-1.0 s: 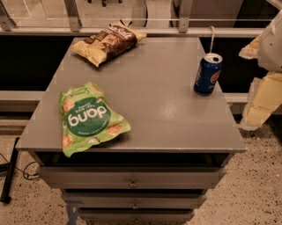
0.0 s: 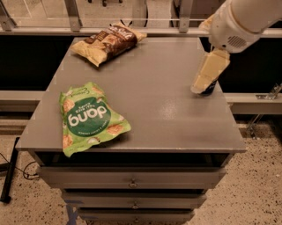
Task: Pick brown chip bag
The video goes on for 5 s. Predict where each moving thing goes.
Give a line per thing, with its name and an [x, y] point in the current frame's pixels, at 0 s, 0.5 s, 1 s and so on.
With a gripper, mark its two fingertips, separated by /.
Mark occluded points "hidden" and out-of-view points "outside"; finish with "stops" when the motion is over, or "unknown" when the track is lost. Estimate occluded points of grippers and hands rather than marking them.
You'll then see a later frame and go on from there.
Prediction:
robot gripper: [195, 91]/[200, 27] [163, 71]/[173, 12] [152, 67]/[165, 8] [141, 67]/[154, 9] [115, 65]/[127, 10] [97, 65]/[108, 14] [93, 72]/[104, 29] [94, 73]/[102, 37] [95, 73]/[100, 42] [95, 67]/[98, 45] [96, 58]/[97, 46]

